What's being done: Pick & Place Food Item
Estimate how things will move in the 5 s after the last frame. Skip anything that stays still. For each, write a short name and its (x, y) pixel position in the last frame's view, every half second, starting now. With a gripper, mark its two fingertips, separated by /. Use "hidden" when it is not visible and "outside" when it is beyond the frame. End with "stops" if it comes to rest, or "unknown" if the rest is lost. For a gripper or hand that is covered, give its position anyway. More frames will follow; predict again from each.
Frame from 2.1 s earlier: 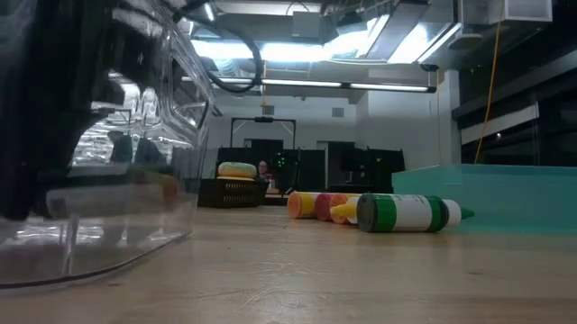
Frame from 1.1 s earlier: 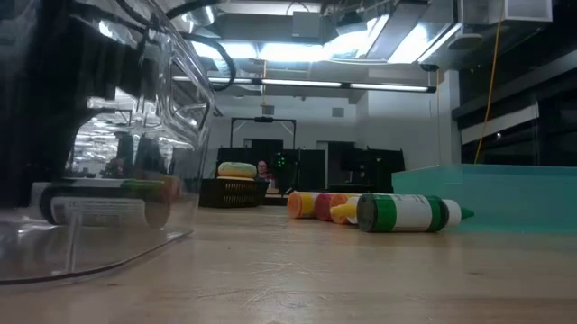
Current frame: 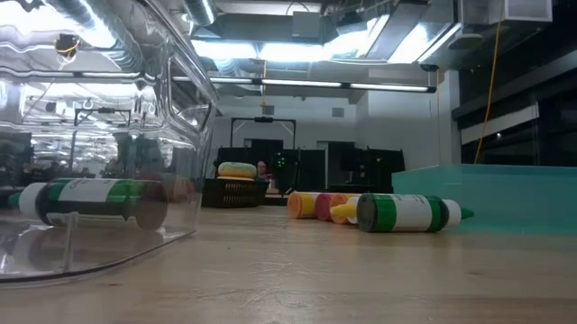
green food coloring bottle: (411, 213) (411, 213) (411, 213) (411, 213) (411, 213) (411, 213) (414, 213) (425, 214) (405, 196) (353, 136) hidden
orange bottle with yellow tip: (368, 209) (368, 209) (368, 209) (368, 209) (368, 209) (368, 209) (368, 209) (367, 209) (360, 209) (354, 209) (354, 209)
orange bottle with yellow tip: (380, 211) (380, 211) (380, 211) (380, 211) (380, 211) (380, 211) (380, 211) (379, 211) (372, 211) (365, 211) (365, 211)
robot's right gripper: outside outside outside (366, 86)/(376, 92) (401, 168)/(392, 171) (435, 192)/(416, 190) (432, 202)/(415, 201) (447, 237)/(419, 231) (391, 207)/(382, 206) (339, 137)/(331, 141) (245, 16)/(243, 28)

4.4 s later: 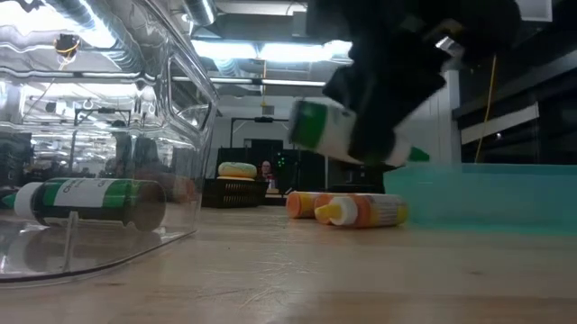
green food coloring bottle: (353, 136) hidden hidden (104, 81) (16, 189) (7, 207) stops
orange bottle with yellow tip: (320, 205) (320, 205) (320, 205) (320, 205) (320, 205) (320, 205) (320, 205) (320, 205) (325, 205) (334, 205) (339, 205)
robot's left gripper: outside outside outside outside outside outside (274, 67)/(275, 61) (299, 160)/(304, 160) (305, 200)/(312, 201) (309, 207)/(318, 208) (326, 190)/(337, 188)
robot's right gripper: (352, 153)/(343, 155) (273, 60)/(270, 69) outside outside/(99, 22) outside/(97, 23) outside outside outside outside stops

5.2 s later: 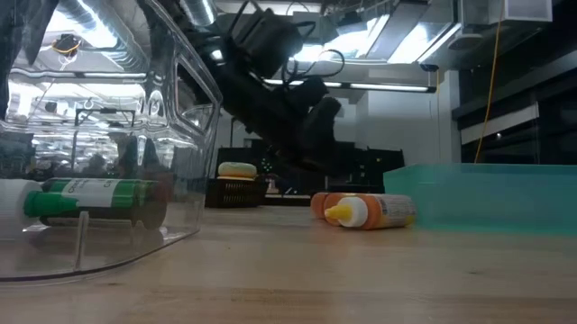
orange bottle with yellow tip: (341, 205) (343, 205) (347, 205) (335, 140) hidden hidden hidden hidden hidden hidden hidden
robot's left gripper: (338, 176)/(350, 173) (335, 201)/(349, 200) (340, 222)/(348, 223) (337, 110)/(342, 108) outside outside outside outside outside outside (131, 13)/outside
robot's right gripper: outside outside outside outside outside outside outside outside outside outside/(551, 119) outside/(545, 139)

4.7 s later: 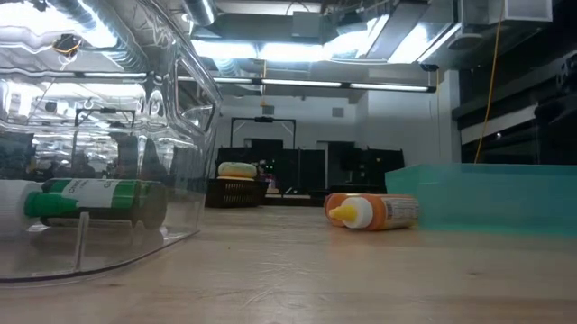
orange bottle with yellow tip: hidden (65, 61) (58, 159) (52, 207) stops
red food coloring bottle: (359, 207) (359, 207) (359, 207) (359, 207) (359, 207) (359, 207) (358, 207) (355, 207) (349, 196) (329, 139) (251, 66)
robot's left gripper: outside (101, 39)/(76, 18) (54, 154)/(10, 141) (157, 1)/outside (271, 71)/(276, 50) (316, 157)/(331, 151) (328, 193)/(344, 191) (333, 199)/(350, 196) (335, 231)/(351, 228) (341, 178)/(347, 177) (249, 91)/(247, 83)
robot's right gripper: outside/(550, 130) outside/(555, 133) outside/(566, 117) outside/(560, 117) outside/(553, 116) outside/(553, 117) outside/(552, 117) outside/(550, 116) outside/(548, 116) outside/(549, 116) outside/(557, 119)

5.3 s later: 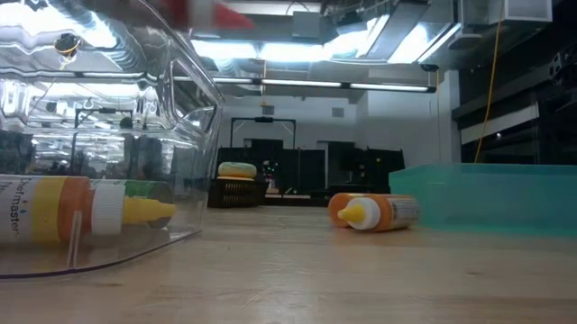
red food coloring bottle: (151, 7) (41, 59) (20, 124) hidden hidden hidden hidden hidden hidden hidden hidden
orange bottle with yellow tip: (368, 210) (368, 210) (368, 210) (368, 210) (368, 210) (359, 209) (350, 208) (353, 133) hidden hidden hidden
robot's left gripper: (148, 23)/(134, 1) outside (46, 83)/outside (264, 47)/(268, 18) (363, 110)/(377, 86) (356, 199)/(376, 198) (332, 231)/(351, 234) (356, 166)/(362, 164) outside outside outside

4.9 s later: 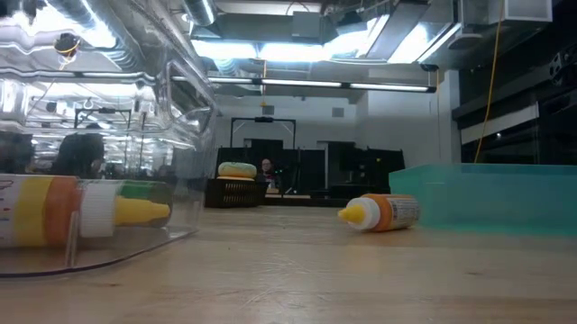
orange bottle with yellow tip: (381, 212) (381, 212) (381, 212) (381, 212) (378, 212) (370, 211) (350, 172) (302, 22) hidden (13, 148) hidden
robot's left gripper: outside outside (237, 77)/(239, 49) (320, 138)/(334, 120) (360, 191)/(382, 187) (351, 226)/(375, 227) (347, 211)/(356, 210) (268, 14)/outside (14, 27)/outside outside outside
robot's right gripper: outside/(551, 120) outside/(548, 120) outside/(545, 119) outside/(543, 123) outside/(544, 124) outside/(543, 125) outside/(543, 126) outside/(547, 129) outside/(546, 128) outside/(544, 128) outside/(546, 109)

